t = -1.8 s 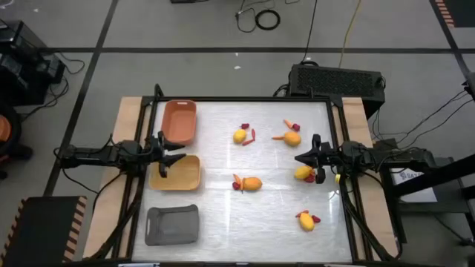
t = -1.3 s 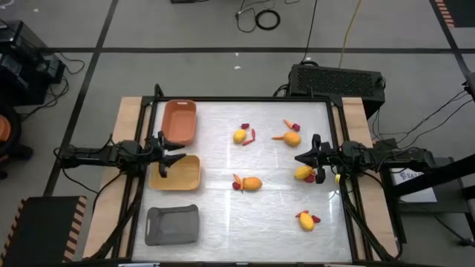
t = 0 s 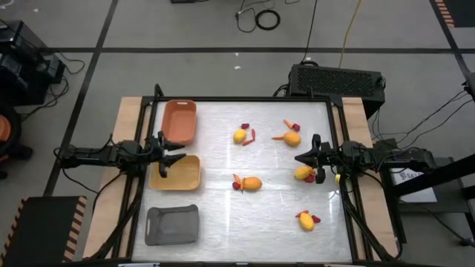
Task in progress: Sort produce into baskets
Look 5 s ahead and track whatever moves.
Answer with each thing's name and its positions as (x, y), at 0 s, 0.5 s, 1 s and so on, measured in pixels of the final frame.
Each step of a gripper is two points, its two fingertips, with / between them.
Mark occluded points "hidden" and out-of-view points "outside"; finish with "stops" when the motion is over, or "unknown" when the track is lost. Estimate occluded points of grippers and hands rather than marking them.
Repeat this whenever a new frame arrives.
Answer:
robot's left gripper: (186, 147)/(186, 155) (186, 147)/(186, 156) (186, 147)/(186, 155) (183, 139)/(184, 145) (178, 129)/(179, 134) (193, 123)/(197, 130) (193, 124)/(197, 133) (201, 129)/(204, 138) (204, 130)/(211, 146) stops
robot's right gripper: (294, 159)/(294, 159) (294, 159)/(294, 159) (294, 159)/(294, 159) (294, 158)/(294, 158) (298, 151)/(298, 151) (285, 146)/(285, 146) (280, 156)/(281, 151) (298, 174)/(298, 159) (305, 180)/(302, 164) (302, 182)/(299, 166) (301, 179)/(300, 166)

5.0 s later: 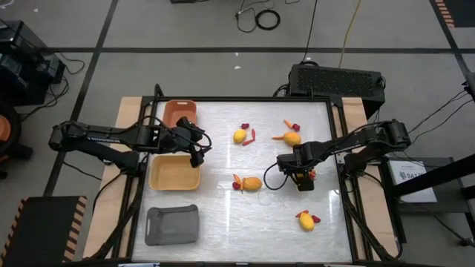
yellow lemon: (301, 173) hidden (223, 148) (194, 154) (184, 162) (176, 170) (166, 173) stops
robot's left gripper: (205, 131)/(212, 148) (196, 131)/(203, 147) (173, 127)/(182, 142) (161, 131)/(169, 147) (160, 132)/(168, 148) (161, 132)/(168, 147) (165, 131)/(174, 146) stops
robot's right gripper: (301, 179)/(300, 166) (293, 177)/(292, 168) (228, 156)/(228, 145) (187, 158)/(188, 148) (183, 164)/(187, 153) (193, 159)/(199, 147) (228, 136)/(240, 131) (232, 130)/(244, 125) (231, 128)/(243, 125) (234, 130)/(246, 132) (232, 131)/(244, 134)

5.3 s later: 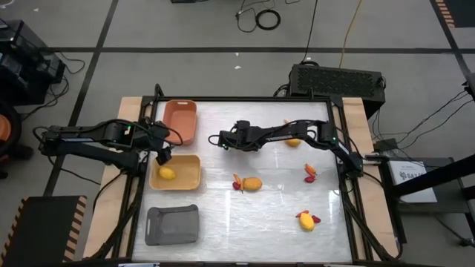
yellow lemon: (238, 136) (237, 136) hidden hidden (193, 148) (187, 161) (186, 168) (192, 164) (189, 173) stops
robot's right gripper: (232, 137)/(244, 138) (231, 140)/(243, 138) (231, 143)/(241, 138) (227, 145)/(234, 140) (189, 159)/(195, 151) (184, 170)/(189, 162) (185, 176)/(191, 165) (193, 168)/(201, 156) (240, 155)/(250, 144) (249, 188)/(249, 172) (252, 193)/(251, 177)

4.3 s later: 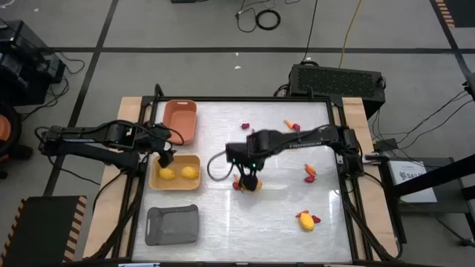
orange mango: (252, 183) (252, 183) (252, 183) (252, 183) (252, 183) (218, 178) (183, 172) (182, 169) (178, 181) stops
robot's left gripper: (168, 137)/(177, 151) (168, 136)/(177, 150) (169, 135)/(177, 150) (169, 135)/(177, 150) (169, 135)/(177, 150) (169, 136)/(176, 151) (159, 140)/(165, 155) (156, 139)/(164, 155) (159, 139)/(167, 153) (163, 137)/(171, 152) (164, 137)/(173, 150)
robot's right gripper: (248, 181)/(252, 167) (250, 192)/(250, 176) (252, 192)/(252, 177) (252, 192)/(252, 177) (253, 191)/(254, 181) (218, 192)/(221, 181) (179, 180)/(183, 169) (179, 172)/(185, 160) (193, 174)/(199, 161) (233, 160)/(237, 146) (259, 138)/(263, 124)

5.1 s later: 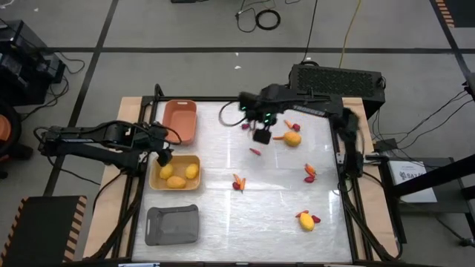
yellow lemon: (166, 171) (166, 171) (166, 171) (166, 171) (166, 171) (166, 171) (166, 171) (166, 171) (165, 171) (168, 170) (181, 167)
orange mango: (176, 182) (176, 182) (176, 182) (176, 182) (176, 182) (176, 182) (176, 182) (176, 182) (176, 182) (179, 181) (190, 178)
orange mango: (292, 139) (292, 139) (292, 139) (292, 139) (291, 137) (265, 136) (225, 145) (193, 157) (181, 165) (184, 167) (198, 165)
yellow basket: (175, 172) (175, 172) (175, 172) (175, 172) (175, 172) (175, 172) (175, 172) (175, 172) (175, 172) (179, 171) (190, 169)
robot's left gripper: (164, 137)/(174, 150) (168, 134)/(179, 146) (168, 135)/(180, 144) (169, 134)/(181, 144) (165, 131)/(176, 143) (162, 130)/(174, 143) (162, 129)/(173, 142) (156, 132)/(169, 144) stops
robot's right gripper: (265, 134)/(270, 120) (288, 136)/(294, 124) (291, 144)/(297, 133) (291, 146)/(297, 135) (290, 143)/(295, 136) (267, 145)/(272, 137) (212, 158)/(215, 149) (185, 165)/(188, 156) (177, 172)/(182, 159) (178, 170)/(182, 157) (189, 177)/(192, 166)

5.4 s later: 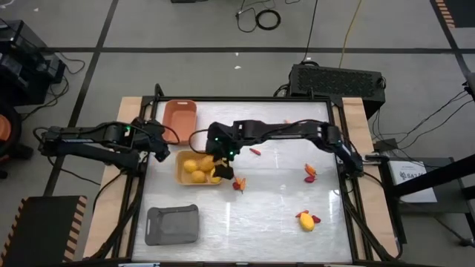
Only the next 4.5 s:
yellow mango: (307, 221) (307, 221) (307, 221) (307, 221) (307, 222) (307, 222) (275, 199) (235, 170) (216, 160) (211, 166)
robot's left gripper: (158, 129)/(169, 142) (163, 127)/(175, 140) (185, 129)/(196, 140) (196, 133)/(206, 144) (197, 132)/(209, 142) (198, 132)/(209, 143) (196, 139)/(205, 151) (187, 145)/(196, 158) (177, 144)/(186, 157) (178, 144)/(187, 157)
robot's right gripper: (213, 176)/(213, 162) (244, 190)/(243, 174) (283, 213)/(288, 196) (299, 223)/(312, 212) (303, 229)/(315, 218) (305, 225)/(311, 220) (281, 216)/(286, 211) (224, 167)/(228, 162) (215, 165)/(217, 159) (213, 167)/(217, 158)

